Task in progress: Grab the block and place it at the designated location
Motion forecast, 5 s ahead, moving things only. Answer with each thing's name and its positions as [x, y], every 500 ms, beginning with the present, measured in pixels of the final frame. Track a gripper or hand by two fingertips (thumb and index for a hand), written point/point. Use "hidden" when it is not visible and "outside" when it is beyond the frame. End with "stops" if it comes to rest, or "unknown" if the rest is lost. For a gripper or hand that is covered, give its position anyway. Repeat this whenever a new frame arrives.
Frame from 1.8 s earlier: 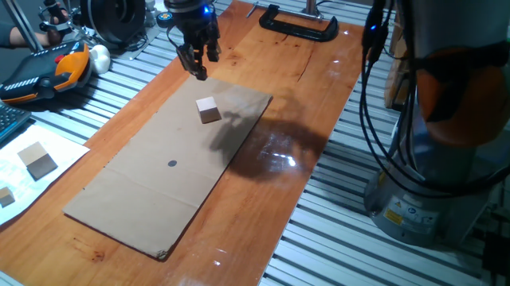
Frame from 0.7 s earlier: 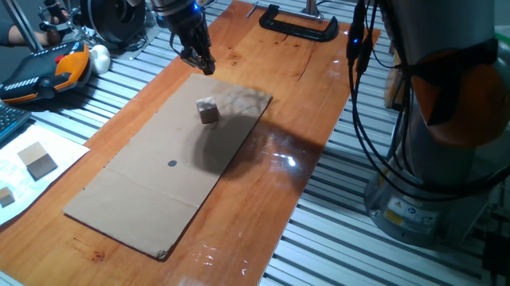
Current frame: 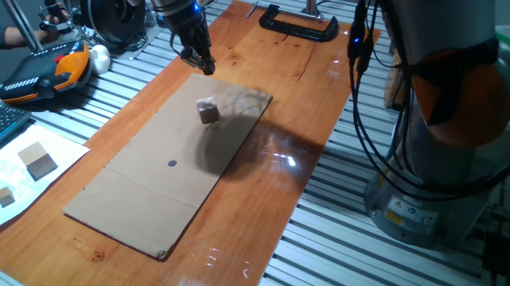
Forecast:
human hand: [61, 30]/[61, 15] [46, 16]/[44, 2] [31, 9]/[29, 1] [26, 8]/[24, 0] [29, 13]/[27, 2] [31, 19]/[30, 5] [37, 23]/[34, 7] [39, 25]/[37, 9] [42, 26]/[39, 11] stops
gripper: [210, 71]/[210, 70] [209, 72]/[209, 71] [209, 71]/[209, 71] [202, 80]/[204, 72] [193, 94]/[197, 75] [192, 100]/[195, 81] [194, 106]/[198, 86] [197, 109]/[201, 88] [201, 112]/[205, 91] [205, 114]/[208, 94] [206, 114]/[209, 97]

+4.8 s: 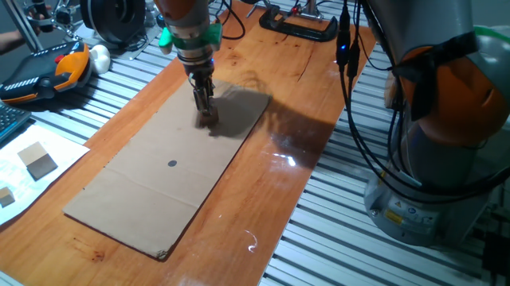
wooden block: [208, 110] [206, 111] [202, 109] [196, 109] [192, 112] [194, 111] [192, 114] [183, 125] [175, 137] [169, 149] [171, 154]
human hand: [45, 29]/[42, 13] [44, 29]/[41, 13] [39, 25]/[37, 10] [34, 22]/[32, 7] [29, 20]/[28, 5] [29, 19]/[28, 5] [28, 14]/[26, 2] [27, 15]/[25, 2] [26, 16]/[23, 2] [27, 17]/[24, 3] [29, 20]/[26, 5]
gripper: [206, 114]/[209, 94] [206, 113]/[208, 100] [200, 109]/[203, 97] [192, 108]/[196, 96] [189, 116]/[197, 103] [190, 114]/[198, 101] [189, 114]/[198, 103] [183, 118]/[193, 106] [168, 130]/[180, 118] [163, 150]/[175, 136] [164, 156]/[176, 143]

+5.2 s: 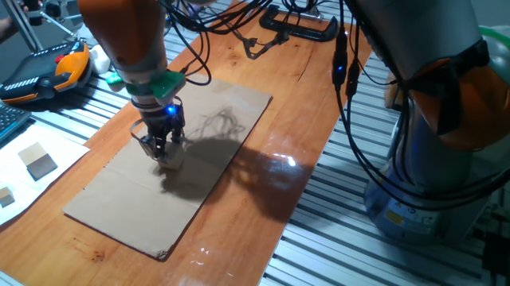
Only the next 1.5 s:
gripper: [165, 158]/[176, 144] [164, 159]/[177, 145] [162, 156]/[177, 140] [161, 144]/[173, 130]

